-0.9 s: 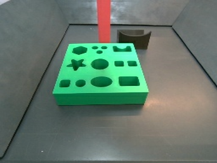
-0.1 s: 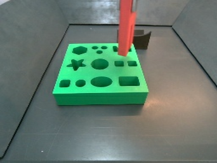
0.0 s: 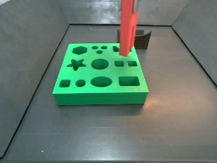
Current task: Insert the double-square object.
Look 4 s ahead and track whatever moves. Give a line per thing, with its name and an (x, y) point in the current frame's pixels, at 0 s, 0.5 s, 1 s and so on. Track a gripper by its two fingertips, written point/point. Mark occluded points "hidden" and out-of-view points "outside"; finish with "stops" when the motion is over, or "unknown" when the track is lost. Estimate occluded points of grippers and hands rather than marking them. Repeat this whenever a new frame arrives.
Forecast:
red double-square peg: (129, 25) (135, 26) (135, 27) (131, 31) (127, 34) (127, 35) (130, 35) (126, 40) (121, 44)
green block with shaped holes: (101, 75) (101, 75) (101, 75) (100, 75) (100, 75) (100, 75) (100, 75) (96, 75) (92, 75)
gripper: (137, 11)/(121, 9) (140, 14)/(127, 10) (136, 17)/(128, 12) (130, 27)/(127, 21) (120, 29)/(118, 22) (121, 30)/(120, 23) (123, 28)/(121, 22) (120, 34)/(119, 28) (112, 42)/(112, 35)

